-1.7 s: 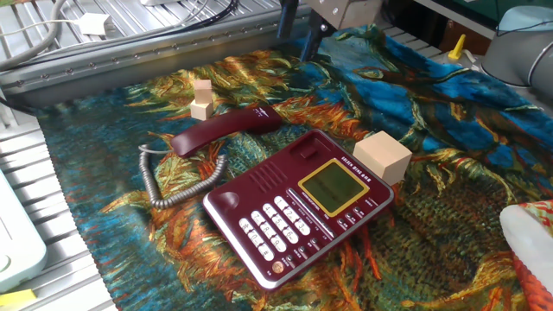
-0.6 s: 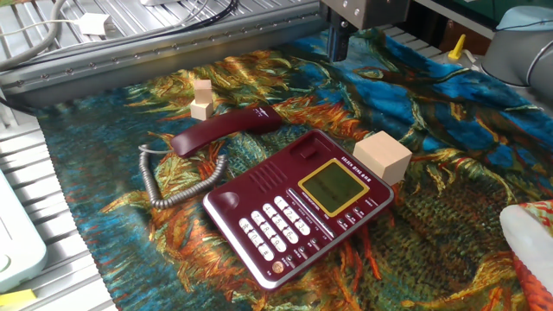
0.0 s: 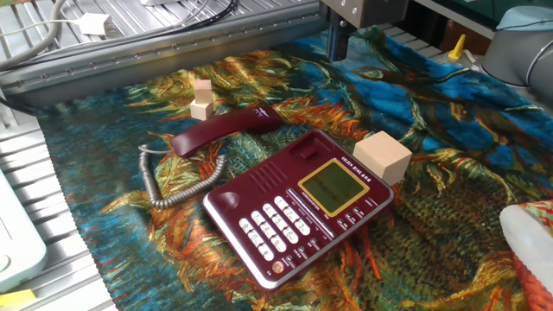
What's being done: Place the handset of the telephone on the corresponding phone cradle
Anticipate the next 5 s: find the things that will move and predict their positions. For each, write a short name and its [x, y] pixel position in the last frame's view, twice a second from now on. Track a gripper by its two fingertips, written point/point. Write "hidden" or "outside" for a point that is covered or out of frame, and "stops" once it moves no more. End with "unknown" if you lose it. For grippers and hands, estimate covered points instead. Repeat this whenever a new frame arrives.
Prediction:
robot gripper: [330, 53]/[336, 60] [327, 52]/[333, 59] [325, 50]/[331, 57] [311, 53]/[316, 60] [303, 54]/[308, 60] [287, 50]/[292, 56] [266, 43]/[269, 49] [244, 37]/[247, 42] [230, 32]/[233, 37] [222, 30]/[226, 35] [222, 35]/[226, 40]

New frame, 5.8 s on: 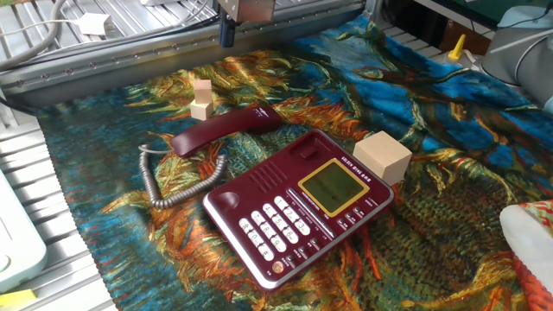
robot gripper: [223, 41]/[226, 47] [234, 39]/[237, 44] [239, 42]/[242, 48] [242, 45]/[245, 50] [234, 60]/[238, 65] [224, 79]/[229, 84] [217, 92]/[223, 99] [211, 101]/[221, 114] [203, 102]/[222, 126] [206, 104]/[226, 128] [208, 106]/[228, 130]

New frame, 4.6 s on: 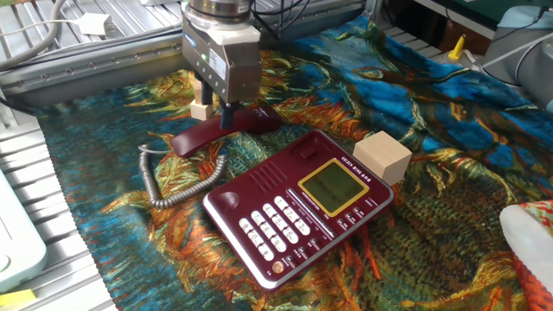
robot gripper: [206, 105]/[226, 129] [209, 106]/[229, 130] [211, 109]/[231, 132] [212, 111]/[232, 134] [215, 114]/[235, 136] [216, 115]/[237, 138] [217, 117]/[237, 140] [217, 118]/[237, 142] [216, 120]/[237, 144] [217, 123]/[235, 145] [221, 129]/[232, 143]

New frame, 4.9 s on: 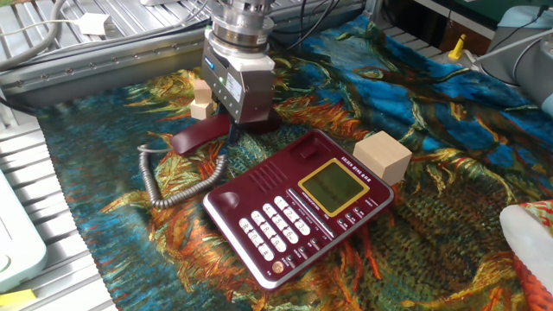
maroon telephone handset: [226, 127] [225, 126] [224, 125] [223, 125] [224, 123] [226, 118] [230, 112] [234, 109] [240, 111] [254, 121] [269, 133]
robot gripper: [221, 129]/[232, 143] [221, 128]/[231, 142] [219, 127]/[230, 142] [220, 127]/[230, 141] [221, 124]/[230, 138] [223, 120]/[233, 133] [226, 114]/[236, 128] [230, 111]/[241, 125] [235, 114]/[246, 128] [249, 123]/[260, 138] [264, 134]/[277, 150]

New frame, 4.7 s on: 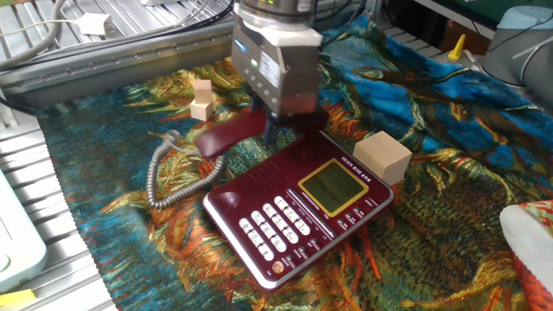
maroon telephone handset: [262, 126] [274, 137] [284, 146] [281, 152] [278, 155] [276, 157] [271, 160] [269, 163] stops
robot gripper: [257, 129]/[268, 144] [268, 137]/[283, 154] [277, 144]/[295, 162] [275, 150]/[292, 167] [272, 154]/[290, 171] [270, 155]/[287, 172] [265, 159]/[283, 177] [263, 160]/[280, 179] stops

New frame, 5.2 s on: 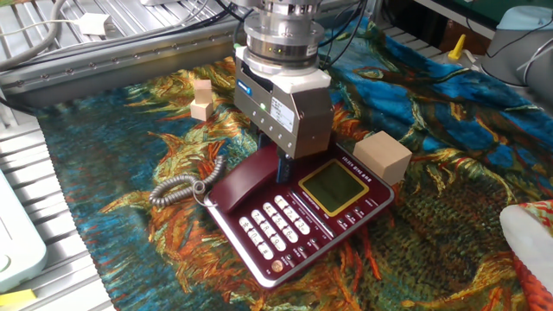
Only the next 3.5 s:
robot gripper: [264, 163]/[282, 181] [264, 164]/[281, 182] [263, 164]/[280, 183] [260, 156]/[283, 182] [257, 148]/[287, 181] [253, 135]/[286, 169] [244, 105]/[268, 130] [235, 89]/[249, 104]

